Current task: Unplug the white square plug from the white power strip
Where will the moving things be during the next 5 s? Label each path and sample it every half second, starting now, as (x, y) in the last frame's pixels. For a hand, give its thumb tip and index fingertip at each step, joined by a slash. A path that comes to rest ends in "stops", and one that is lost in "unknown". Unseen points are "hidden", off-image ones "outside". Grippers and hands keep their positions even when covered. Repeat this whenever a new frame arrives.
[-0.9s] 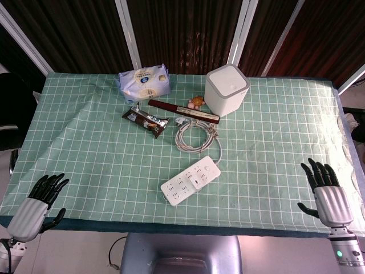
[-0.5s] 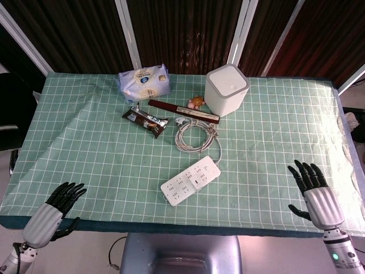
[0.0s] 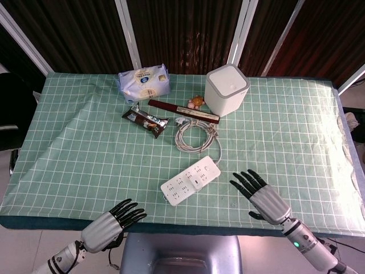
left robot hand: (122, 234)/(146, 215) (153, 224)/(176, 206) (164, 212)/(184, 196) stops
right robot hand: (249, 213)/(230, 182) (224, 207)/(200, 180) (212, 200)/(190, 175) (205, 198)/(183, 175) (200, 196)/(178, 174) (199, 193)/(179, 173) (198, 190)/(183, 175) (197, 188)/(185, 178) (197, 188)/(185, 178) (197, 187)/(185, 177) (198, 186)/(186, 175)

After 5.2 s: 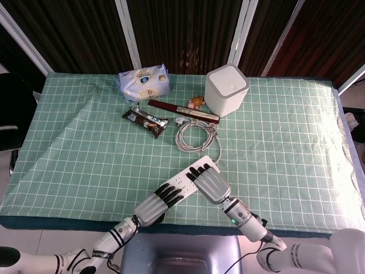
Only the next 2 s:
left robot hand: (165, 211)/(183, 197) (160, 200)/(177, 183) (151, 196)/(166, 177) (124, 193)/(133, 169) (62, 196)/(64, 170)
right robot hand: (200, 186)/(187, 175) (229, 183)/(219, 172) (251, 188)/(241, 175) (271, 194)/(258, 163) (311, 201)/(315, 162)

